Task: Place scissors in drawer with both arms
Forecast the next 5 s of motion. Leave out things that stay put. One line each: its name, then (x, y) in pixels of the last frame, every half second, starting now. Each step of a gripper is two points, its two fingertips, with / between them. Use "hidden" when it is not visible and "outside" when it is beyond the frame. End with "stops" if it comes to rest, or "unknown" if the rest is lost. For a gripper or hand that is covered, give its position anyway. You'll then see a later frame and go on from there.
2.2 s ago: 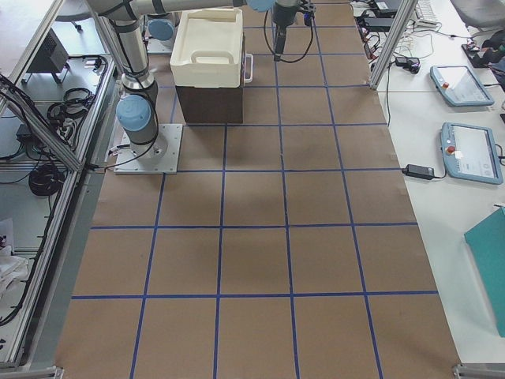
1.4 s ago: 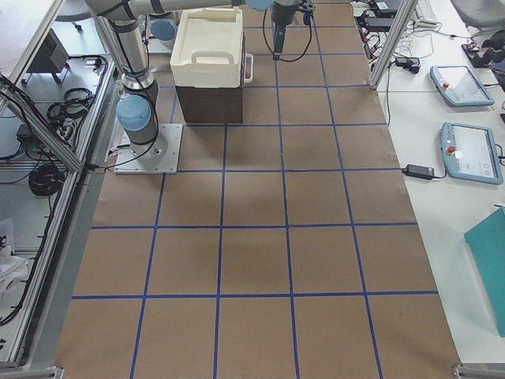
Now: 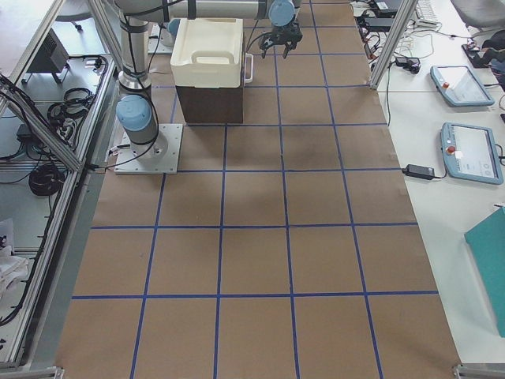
robot's left gripper: (299, 5)/(284, 4) (302, 8)/(288, 8) (301, 10)/(288, 10) (300, 12)/(287, 12) (299, 13)/(288, 13) (297, 14)/(289, 13) (296, 12)/(291, 12) (295, 5)/(290, 5) outside outside outside
robot's right gripper: (283, 58)/(264, 57) (279, 60)/(260, 59) (275, 67)/(256, 63) (271, 70)/(253, 65) (268, 72)/(250, 66) (265, 75)/(247, 67) (263, 77)/(246, 69) (262, 80)/(245, 72) (263, 81)/(247, 73) (271, 79)/(254, 74) (277, 77)/(260, 74)

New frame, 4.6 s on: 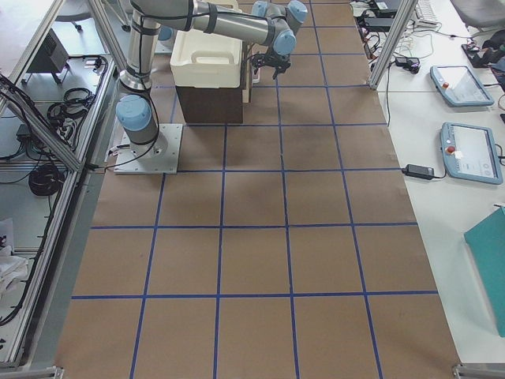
wooden drawer with white handle: (233, 72) (237, 72) (241, 72) (247, 73) (251, 73) (254, 73) (258, 73) (261, 74) stops
robot's left gripper: outside outside outside outside outside outside outside stops
robot's right gripper: (272, 79)/(254, 74) (278, 77)/(261, 73) (284, 76)/(266, 74) (288, 76)/(270, 74) (293, 75)/(275, 73) (297, 75)/(279, 74) (300, 77)/(282, 76) (303, 77)/(285, 77) (306, 77)/(289, 77) (310, 73)/(292, 75) (314, 61)/(299, 69)

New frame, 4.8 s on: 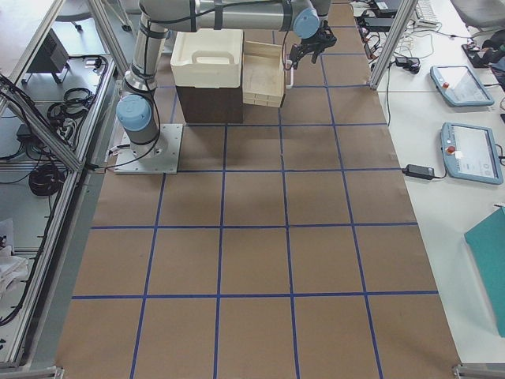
orange-handled scissors: hidden hidden (263, 28) (264, 35) (265, 44) (264, 52) (262, 59) (261, 65) (259, 68) stops
robot's left gripper: outside (275, 6)/(268, 5) (271, 22)/(264, 21) (270, 34)/(263, 33) (271, 46)/(264, 46) (270, 54)/(263, 53) (268, 62)/(261, 61) (266, 66)/(259, 65) (264, 68)/(257, 67) (268, 69)/(254, 67) (272, 60)/(257, 59)
robot's right gripper: (313, 63)/(296, 69) (310, 60)/(299, 71) (301, 48)/(297, 63) (299, 46)/(299, 62) (301, 48)/(299, 64) (298, 48)/(296, 65) stops

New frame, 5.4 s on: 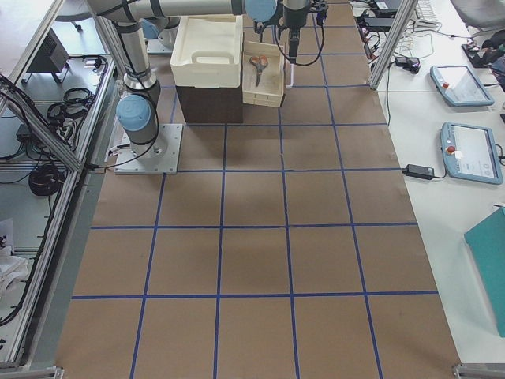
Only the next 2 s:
robot's left gripper: (278, 43)/(262, 45) (284, 14)/(271, 20) outside/(275, 1) outside outside

